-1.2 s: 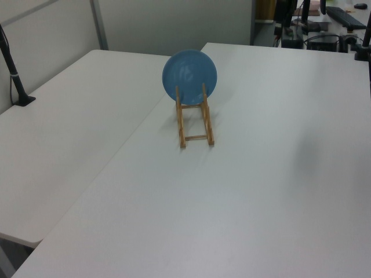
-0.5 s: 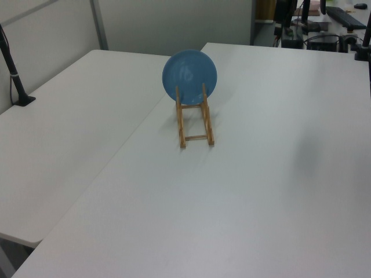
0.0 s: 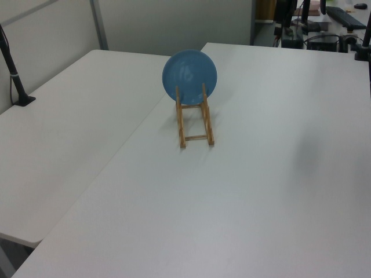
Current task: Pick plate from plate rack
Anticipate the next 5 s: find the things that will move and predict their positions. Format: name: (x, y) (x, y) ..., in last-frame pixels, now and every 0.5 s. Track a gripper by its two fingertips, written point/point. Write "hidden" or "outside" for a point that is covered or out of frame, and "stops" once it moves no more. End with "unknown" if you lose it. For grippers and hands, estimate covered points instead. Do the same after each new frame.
blue plate: (190, 77) (190, 77) (190, 77) (190, 77) (190, 77) (190, 77) (189, 74) (194, 61) (230, 57) (275, 74) (293, 97)
gripper: (286, 27)/(278, 35) (284, 29)/(279, 37) (267, 26)/(259, 35) (233, 31)/(221, 39) (216, 45)/(204, 53) (209, 56)/(202, 62) (206, 61)/(204, 63) (205, 42)/(204, 43) (236, 38)/(235, 39) (282, 48)/(282, 49) (289, 81)/(289, 82)

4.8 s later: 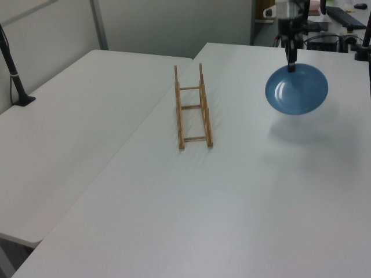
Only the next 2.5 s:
blue plate: (296, 89) (289, 111) (286, 119) stops
gripper: (291, 72)/(292, 72) (284, 95)/(285, 95) (282, 94)/(282, 98) (278, 54)/(271, 62) (293, 30)/(280, 37) (289, 30)/(278, 37)

